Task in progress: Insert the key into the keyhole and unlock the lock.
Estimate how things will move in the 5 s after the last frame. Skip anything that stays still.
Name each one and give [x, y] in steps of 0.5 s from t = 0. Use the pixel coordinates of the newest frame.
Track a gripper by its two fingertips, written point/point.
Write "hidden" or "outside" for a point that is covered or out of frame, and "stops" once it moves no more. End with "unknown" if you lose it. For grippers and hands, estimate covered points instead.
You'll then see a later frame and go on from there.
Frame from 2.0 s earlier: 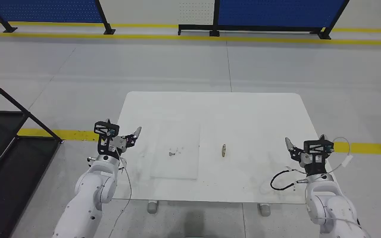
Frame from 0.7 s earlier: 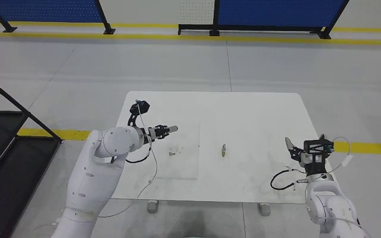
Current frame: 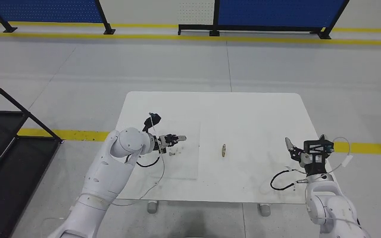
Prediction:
small silver key: [172, 154] [172, 154] [172, 154] [172, 154] [172, 154] [172, 155] [173, 155] [175, 155] [177, 154] [173, 148] [171, 145]
robot's left gripper: [164, 147]/[187, 137] [162, 151]/[185, 143] [167, 151]/[180, 148] [170, 152]/[176, 151] [170, 154]/[175, 153] [172, 154]/[173, 154] [173, 154]/[173, 154] [176, 152]/[176, 151] [175, 154]/[175, 154] [171, 148]/[171, 147] [170, 146]/[170, 145]
robot's right gripper: [283, 139]/[324, 137] [283, 139]/[324, 137] [283, 139]/[324, 137] [283, 139]/[324, 137] [283, 139]/[324, 137] [283, 139]/[324, 137] [283, 139]/[324, 137] [283, 139]/[324, 137] [283, 139]/[324, 137] [283, 139]/[324, 137] [277, 140]/[317, 136]

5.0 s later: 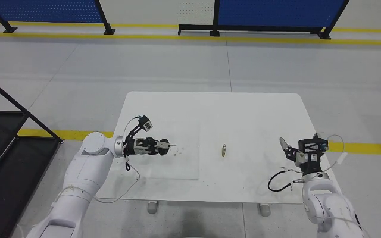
brass padlock: [224, 151] [224, 151] [224, 151] [224, 151] [224, 151] [224, 151] [223, 150] [219, 144] stops
robot's right gripper: [277, 140]/[317, 136] [236, 151]/[267, 139] [217, 148]/[248, 137] [211, 152]/[241, 141] [209, 156]/[237, 146] [214, 152]/[228, 148] [220, 151]/[224, 150] [216, 145]/[217, 144] [213, 145]/[214, 145] stops

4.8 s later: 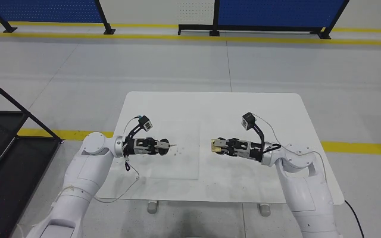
small silver key: [171, 145] [187, 148] [196, 152] [196, 155] [198, 154] [199, 153] [201, 152] [201, 152] [200, 152] [199, 151] [199, 149]
brass padlock: [217, 146] [218, 145] [214, 151] [213, 152] [211, 152] [211, 152] [211, 152] [212, 152] [212, 151] [211, 149] [210, 148]
robot's left gripper: [170, 146]/[170, 145] [186, 149]/[186, 148] [195, 153]/[195, 153] [194, 155]/[194, 155] [196, 154]/[196, 154] [198, 153]/[198, 153] [200, 153]/[199, 153] [199, 152]/[199, 151] [198, 152]/[198, 152] [198, 150]/[198, 150] [198, 148]/[198, 148]
robot's right gripper: [213, 144]/[213, 145] [214, 143]/[214, 144] [210, 149]/[210, 149] [209, 151]/[209, 151] [208, 151]/[208, 151] [208, 151]/[208, 151] [208, 151]/[208, 151] [208, 151]/[208, 151] [208, 148]/[208, 149] stops

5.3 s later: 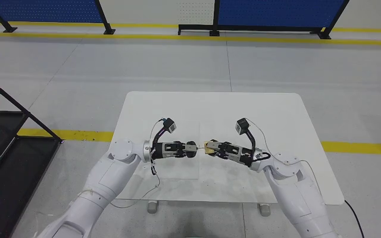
robot's left gripper: [198, 148]/[198, 148] [198, 148]/[198, 148] [199, 148]/[199, 148] [199, 145]/[199, 145] [199, 143]/[199, 143] [199, 140]/[199, 139] [200, 140]/[200, 140] [202, 141]/[202, 140] [202, 142]/[202, 141] [196, 144]/[194, 136] [199, 141]/[199, 141]

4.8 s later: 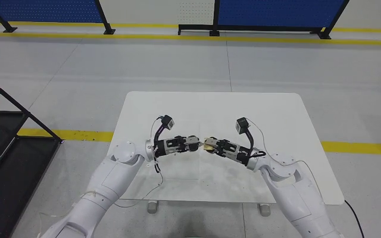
robot's left gripper: [199, 142]/[198, 138] [200, 141]/[200, 141] [201, 142]/[201, 141] [202, 142]/[202, 142] [202, 141]/[202, 141] [202, 143]/[202, 143] stops

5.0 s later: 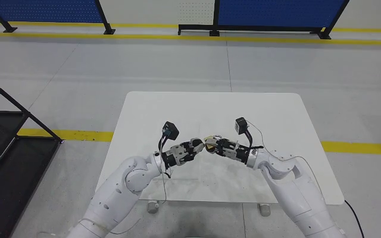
small silver key: [205, 143] [205, 144] [204, 144] [204, 144] [207, 143] [209, 142] [212, 141] [216, 146] [218, 150] stops
brass padlock: [211, 142] [211, 141] [211, 141] [211, 141] [213, 140] [216, 138] [218, 137] [221, 141] [223, 145] [223, 144] [218, 144]
robot's left gripper: [204, 144]/[204, 144] [204, 143]/[204, 143] [204, 144]/[204, 144] [204, 146]/[204, 146] [197, 138]/[207, 152] [168, 128]/[187, 148] stops
robot's right gripper: [205, 142]/[205, 143] [205, 142]/[205, 143] [205, 142]/[205, 143] [205, 143]/[205, 143] [206, 142]/[206, 142] [209, 139]/[209, 140] [212, 138]/[213, 139] [215, 143]/[216, 143] [219, 147]/[220, 147] [217, 145]/[226, 146] [217, 136]/[243, 137]

